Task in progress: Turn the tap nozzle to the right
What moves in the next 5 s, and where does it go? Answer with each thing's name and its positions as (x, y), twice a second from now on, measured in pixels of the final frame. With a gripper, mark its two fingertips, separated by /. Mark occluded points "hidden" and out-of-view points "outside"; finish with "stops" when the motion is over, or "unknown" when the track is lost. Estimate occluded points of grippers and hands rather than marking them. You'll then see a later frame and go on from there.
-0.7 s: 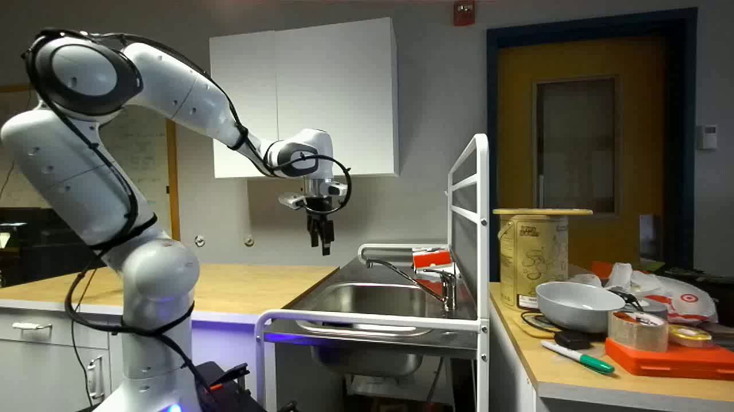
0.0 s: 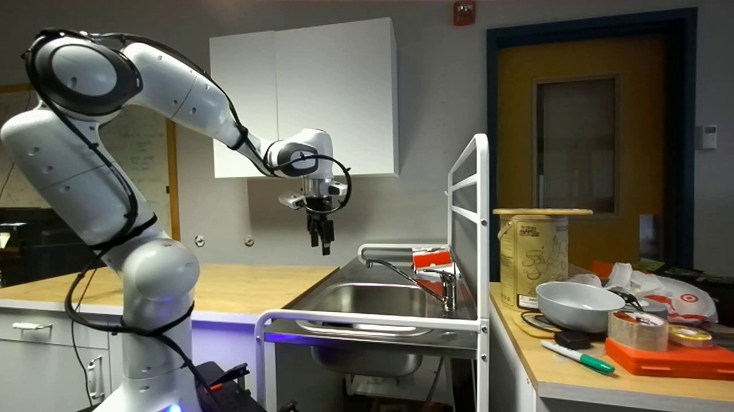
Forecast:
gripper: (326, 254)/(315, 246) (326, 254)/(315, 246) (326, 254)/(315, 246) (329, 255)/(318, 247) (352, 254)/(345, 245) (371, 260)/(367, 250) (382, 261)/(380, 253) (382, 272)/(382, 265) (382, 275)/(382, 273) stops

